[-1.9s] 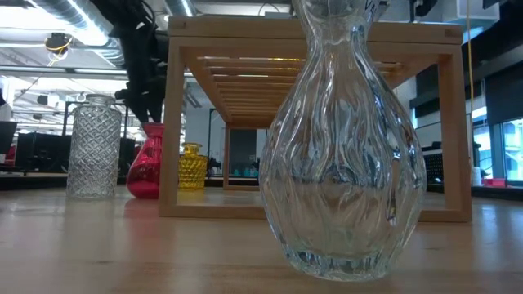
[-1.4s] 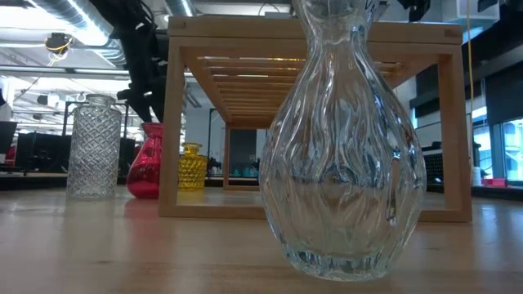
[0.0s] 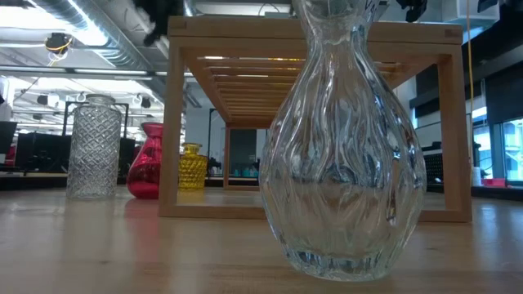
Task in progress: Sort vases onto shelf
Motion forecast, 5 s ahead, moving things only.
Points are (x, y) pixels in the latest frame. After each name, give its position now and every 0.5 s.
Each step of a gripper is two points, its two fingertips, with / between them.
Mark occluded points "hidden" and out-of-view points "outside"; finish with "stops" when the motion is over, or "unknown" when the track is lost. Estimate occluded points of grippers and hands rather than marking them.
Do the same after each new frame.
robot's left gripper: (193, 45)/(194, 44) (223, 37)/(224, 36) (218, 54)/(218, 53) (221, 66)/(223, 64) (233, 61)/(235, 58) (233, 61)/(235, 57) (238, 60)/(244, 52) (243, 57)/(249, 47) (242, 56)/(248, 46) (247, 65)/(253, 55) (250, 62)/(256, 53)

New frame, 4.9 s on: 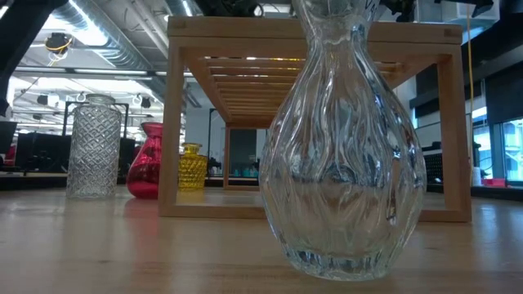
yellow glass vase: (191, 167) (191, 167) (191, 167) (191, 167) (191, 167) (191, 167) (186, 165) (177, 111) (200, 59) (222, 47) (226, 47)
robot's left gripper: (250, 64)/(257, 55) (250, 61)/(256, 52) (245, 54)/(251, 45) (197, 43)/(201, 33) (183, 117)/(192, 114) (184, 139)/(195, 135) (182, 152)/(187, 151) (168, 100)/(169, 98) (198, 29)/(200, 26) (215, 52)/(217, 49) (229, 50)/(232, 44)
robot's right gripper: outside outside outside outside outside outside outside outside outside/(345, 12) outside/(337, 10) outside/(336, 14)

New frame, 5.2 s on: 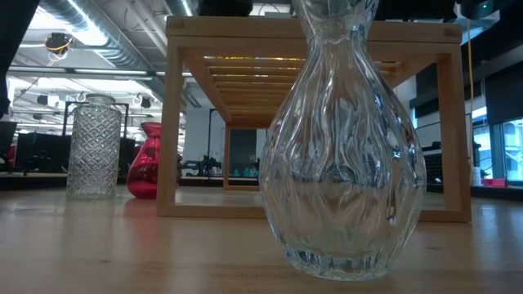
red glass vase: (151, 162) (151, 162) (151, 162) (151, 162) (151, 162) (151, 162) (151, 162) (151, 162) (156, 162) (170, 162) (175, 163)
clear diamond-patterned vase: (94, 147) (94, 147) (94, 147) (94, 147) (94, 147) (94, 147) (94, 147) (94, 147) (105, 124) (132, 66) (170, 31)
robot's left gripper: (230, 52)/(234, 43) (229, 53)/(237, 39) (232, 53)/(240, 40) (231, 53)/(239, 40) (192, 71)/(197, 65) (215, 75)/(220, 68) (160, 50)/(162, 42) (102, 82)/(106, 75) (89, 116)/(94, 113) (136, 35)/(138, 33) outside
robot's right gripper: outside/(336, 14) outside/(336, 14) outside/(336, 13) outside/(336, 14) outside/(336, 12) outside/(336, 10) outside/(335, 5) outside/(335, 0) outside outside outside

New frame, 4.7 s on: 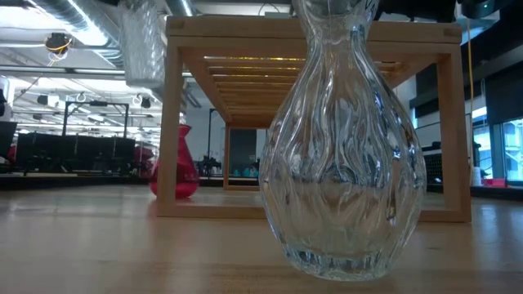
clear diamond-patterned vase: (143, 42) (189, 24) (235, 5) (237, 5) (239, 5) (264, 6) (264, 6) (270, 6) (280, 6) (285, 6) (286, 6)
robot's left gripper: (135, 6)/(136, 4) outside (224, 0)/outside (222, 4)/outside (221, 12)/outside outside (229, 21)/(229, 20) (245, 28)/(245, 28) (257, 23)/(257, 23) (265, 19)/(265, 19) (211, 15)/(211, 15)

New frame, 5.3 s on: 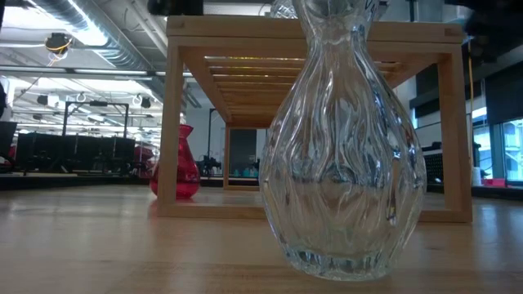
pink glass vase: hidden hidden hidden hidden hidden hidden hidden (469, 42) (392, 15) (341, 4) (325, 3)
robot's left gripper: (197, 24)/(197, 24) (97, 91)/(97, 91) (56, 94)/(56, 94) (46, 96)/(46, 96) (54, 98)/(54, 98) (71, 97)/(71, 97) (84, 94)/(84, 94) (94, 98)/(94, 98) (102, 100)/(102, 100) stops
robot's right gripper: outside/(490, 3) outside outside outside outside outside outside (470, 0)/(463, 13) outside outside outside

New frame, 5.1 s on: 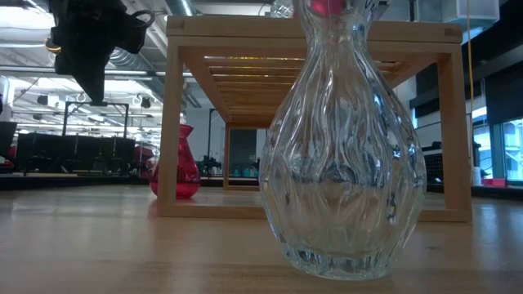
robot's left gripper: (97, 100)/(97, 100) (96, 101)/(96, 101) (96, 101)/(96, 101) (96, 101)/(96, 101) (97, 101)/(97, 101) (102, 102)/(102, 102) (100, 102)/(100, 102) (98, 101)/(98, 101) (106, 105)/(106, 105) stops

